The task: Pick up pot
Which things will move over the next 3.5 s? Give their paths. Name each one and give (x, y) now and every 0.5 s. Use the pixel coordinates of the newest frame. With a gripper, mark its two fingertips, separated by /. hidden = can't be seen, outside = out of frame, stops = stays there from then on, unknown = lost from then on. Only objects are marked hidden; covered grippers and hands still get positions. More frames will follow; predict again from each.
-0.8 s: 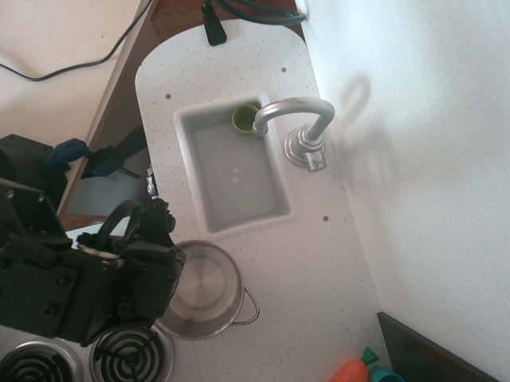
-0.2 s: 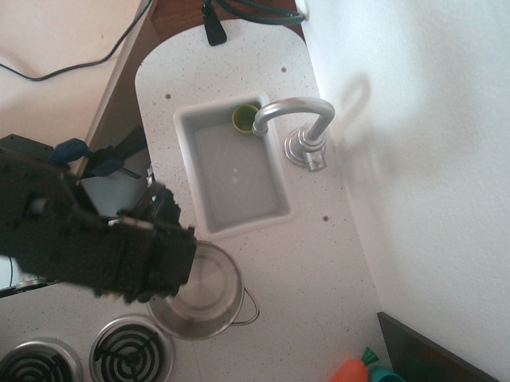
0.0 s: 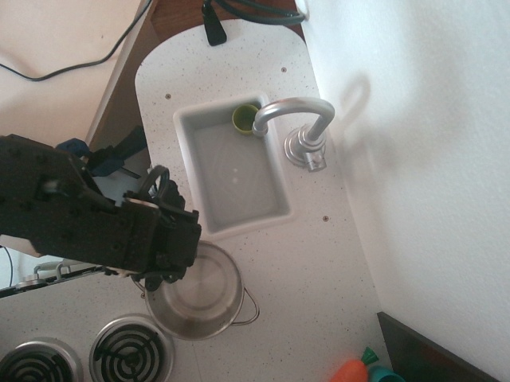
silver pot: (194, 290) (194, 290) (194, 290) (194, 290) (193, 288) (187, 300) (183, 309) (178, 318)
black robot gripper: (180, 201)/(167, 275) (186, 215)/(165, 284) (190, 216)/(169, 282) (194, 211)/(177, 275) (198, 238)/(194, 256) (199, 247)/(193, 272) (198, 243)/(184, 289) (196, 238)/(176, 305)

